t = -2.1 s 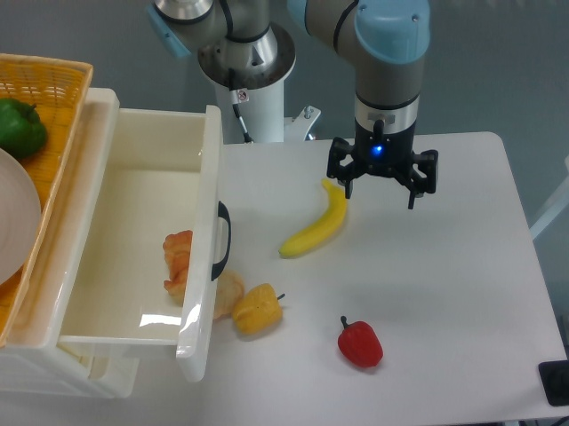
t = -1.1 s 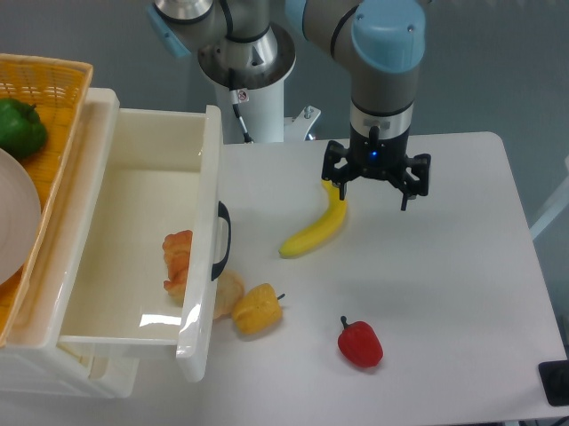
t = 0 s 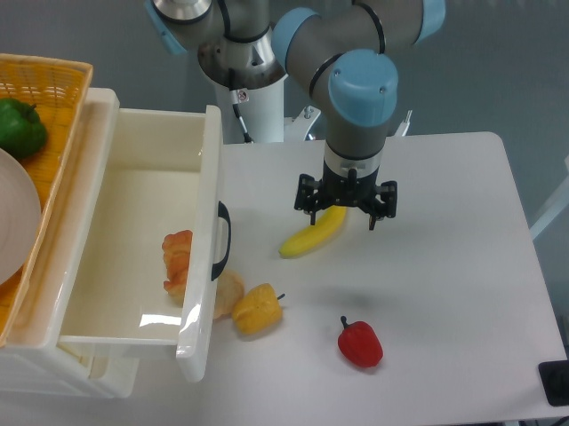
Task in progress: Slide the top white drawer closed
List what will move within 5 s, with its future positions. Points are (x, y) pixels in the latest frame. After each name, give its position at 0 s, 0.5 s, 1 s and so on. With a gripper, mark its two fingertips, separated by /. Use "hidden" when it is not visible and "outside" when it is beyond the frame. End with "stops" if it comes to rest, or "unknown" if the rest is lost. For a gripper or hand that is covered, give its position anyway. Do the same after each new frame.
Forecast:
top white drawer: (144, 238) (144, 238) (144, 238) (144, 238) (144, 238) (144, 238) (144, 238) (143, 238) (138, 238) (128, 237) (116, 237)
orange-brown pastry: (180, 264) (180, 264) (180, 264) (180, 264) (180, 264) (180, 264) (180, 264) (179, 264) (175, 264) (166, 263) (153, 263)
gripper: (368, 225)/(314, 221) (352, 243)/(299, 241) (335, 254)/(285, 252) (325, 262)/(275, 259) (315, 266)/(267, 262) (303, 270)/(254, 265) (294, 271)/(246, 265) (287, 272)/(238, 265) (284, 272)/(235, 265) (277, 273)/(227, 264) (265, 274)/(215, 265)

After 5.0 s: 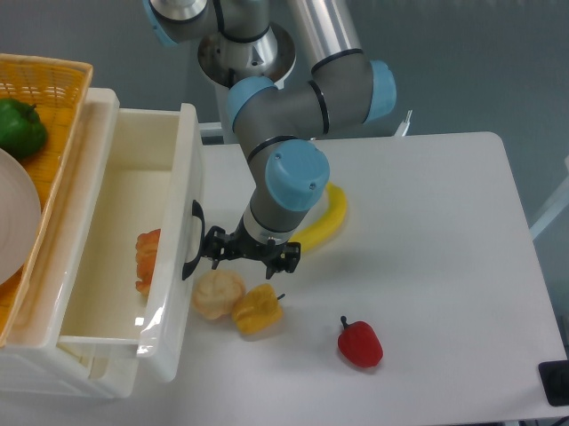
top white drawer: (116, 237) (99, 236) (84, 236) (76, 236) (71, 235) (67, 235) (64, 235) stops
orange-brown pastry: (153, 263) (136, 262) (121, 261) (113, 261) (107, 261) (104, 261) (100, 261) stops
gripper: (265, 274)/(215, 265) (252, 272)/(202, 263) (237, 272)/(185, 263) (231, 272)/(179, 261) (227, 272)/(176, 261) (223, 272)/(172, 261) (220, 272)/(169, 261) (218, 272)/(166, 261) (218, 272)/(166, 261) (231, 275)/(179, 264) (285, 271)/(232, 262)

